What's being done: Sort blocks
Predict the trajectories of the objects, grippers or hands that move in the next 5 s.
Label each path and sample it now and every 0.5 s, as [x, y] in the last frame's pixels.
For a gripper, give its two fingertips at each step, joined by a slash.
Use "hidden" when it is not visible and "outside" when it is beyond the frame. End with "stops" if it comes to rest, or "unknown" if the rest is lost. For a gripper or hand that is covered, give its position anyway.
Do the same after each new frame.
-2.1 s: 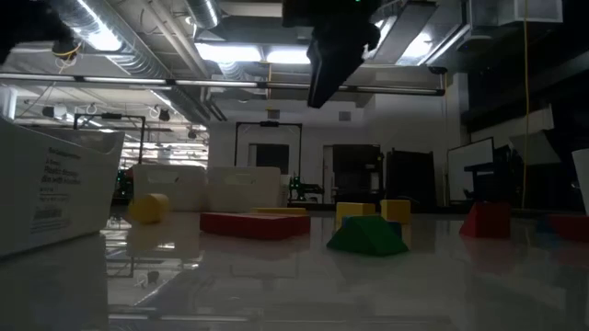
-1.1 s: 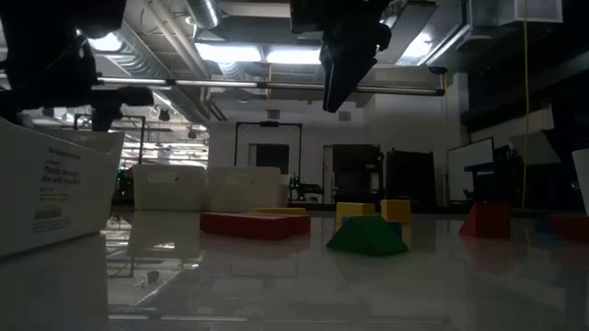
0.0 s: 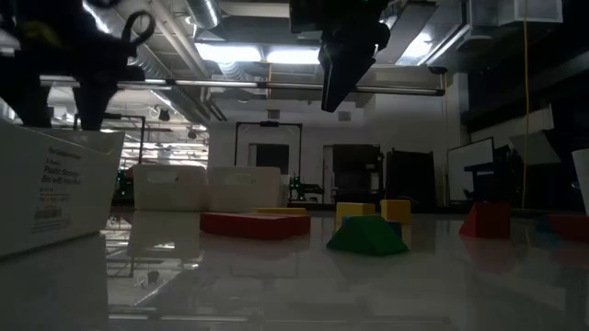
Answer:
robot's left gripper: [89, 144]/[53, 150] [7, 118]/[10, 113] outside outside outside outside outside outside/[12, 193] outside/[35, 194] [57, 170]/[83, 162] [74, 156]/[77, 158]

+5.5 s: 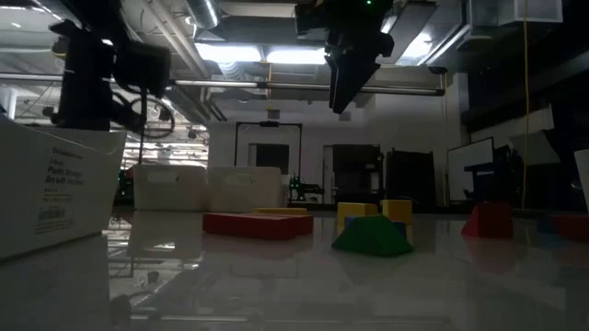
yellow cylinder block: hidden hidden hidden hidden hidden hidden hidden hidden hidden [129, 156] [211, 71]
white plastic bin: [170, 188] [170, 188] [175, 188] [181, 188] stops
white plastic bin: [244, 189] [244, 189] [248, 190] [254, 190] stops
robot's left gripper: [73, 173]/[74, 180] [55, 186]/[59, 195] [72, 202]/[80, 209] [46, 193]/[54, 201] [89, 178]/[96, 187] [84, 183]/[96, 191] [90, 191]/[105, 198] [68, 201]/[82, 208] [72, 203]/[80, 206] [110, 169]/[120, 166] [231, 67]/[234, 54]
robot's right gripper: [337, 104]/[333, 100] [338, 104]/[333, 100] [347, 106]/[341, 102] [346, 106]/[341, 102] [346, 106]/[341, 102] [346, 106]/[341, 102] [351, 107]/[344, 103] [351, 107]/[344, 103] [377, 100]/[368, 96] [407, 56]/[402, 56] [394, 60]/[398, 71]

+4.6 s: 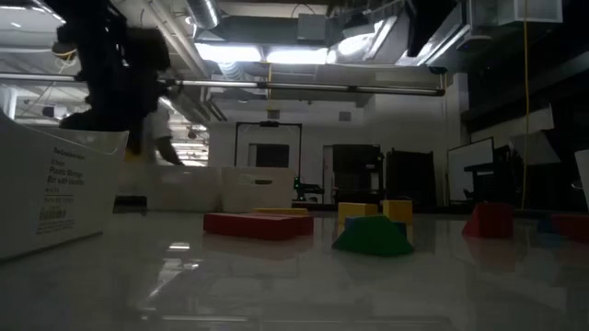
yellow cylinder block: [129, 156] [231, 48] [284, 21] [302, 24] [313, 29] [325, 34] [339, 32] [427, 28] [561, 45] hidden hidden
robot's left gripper: [123, 159]/[132, 155] [247, 43]/[248, 29] [296, 16]/[295, 0] [312, 23]/[312, 6] [322, 27]/[323, 11] [330, 27]/[331, 11] [330, 32]/[332, 4] [325, 27]/outside [320, 70]/[322, 42] [315, 85]/[318, 60] [306, 107]/[311, 89]
robot's right gripper: [413, 50]/[409, 51] [370, 45]/[373, 64] [329, 1]/[324, 35] [316, 3]/[311, 38] outside/[309, 32] [313, 7]/[310, 27] [316, 2]/[312, 24] [402, 11]/[395, 37] outside outside outside

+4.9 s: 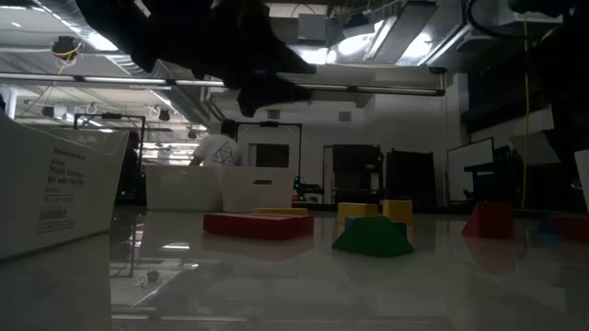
flat yellow block: [280, 213] [280, 213] [280, 213] [284, 214] [309, 194] [349, 151] [363, 120] [377, 89] [385, 70] [399, 70] [433, 83]
robot's left gripper: [311, 96]/[315, 75] [276, 169]/[284, 165] [269, 205]/[275, 208] [265, 217]/[269, 220] [276, 214]/[278, 214] [324, 161]/[326, 153] [337, 129]/[337, 116] [351, 105]/[351, 91] [361, 84]/[360, 68] [362, 83]/[361, 62] [358, 97]/[357, 65]
robot's right gripper: outside outside [496, 54]/[496, 80] [456, 65]/[454, 85] [392, 88]/[386, 99] [377, 108]/[369, 113] [411, 98]/[395, 94] [422, 92]/[409, 87] [404, 57]/[393, 54] [402, 57]/[397, 56] [448, 72]/[440, 74]

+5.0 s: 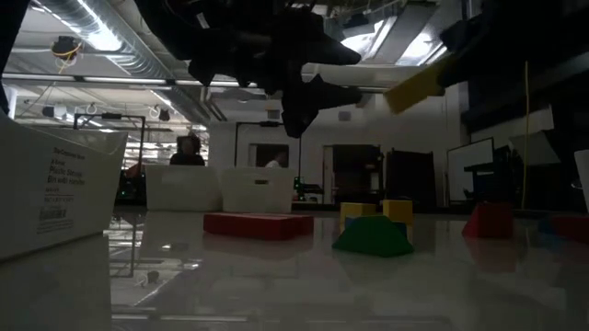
flat yellow block: [421, 84] [585, 75] hidden hidden hidden hidden hidden hidden hidden hidden hidden
red rectangular block: [273, 224] [273, 224] [273, 224] [273, 224] [273, 224] [273, 224] [273, 224] [275, 222] [274, 224] [264, 175] [253, 125]
long red block: [249, 226] [249, 226] [249, 226] [249, 226] [249, 226] [253, 226] [259, 226] [271, 222] [263, 227] stops
robot's left gripper: [358, 97]/[357, 65] [355, 104]/[351, 76] [344, 122]/[341, 95] [343, 123]/[338, 96] [293, 179]/[276, 167] [287, 193]/[272, 192] [286, 217]/[270, 219] [299, 213]/[285, 214] [296, 215]/[284, 216] [277, 227]/[266, 228] [283, 194]/[275, 193]
robot's right gripper: [441, 74]/[434, 76] outside outside outside outside outside outside outside outside outside/[583, 91] [524, 48]/[500, 76]

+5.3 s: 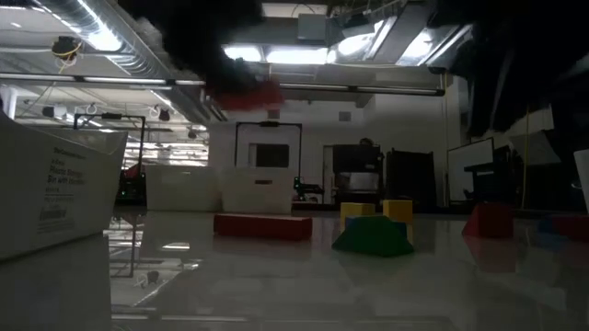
long yellow block: [358, 215] [358, 215] [358, 215] [358, 215] [361, 216] [365, 218] [366, 219] [366, 219] [367, 214] [390, 167] [423, 109]
robot's left gripper: [247, 105]/[238, 93] outside outside outside outside outside outside outside outside [70, 20]/outside [194, 30]/[185, 12]
robot's right gripper: [501, 119]/[478, 126] [433, 122]/[412, 124] [360, 74]/[354, 85] [334, 128]/[348, 136] [335, 193]/[351, 192] [348, 205]/[358, 204] [349, 208]/[360, 206] [348, 211]/[365, 210] [354, 211]/[360, 210] [371, 160]/[376, 162] [484, 78]/[480, 84]

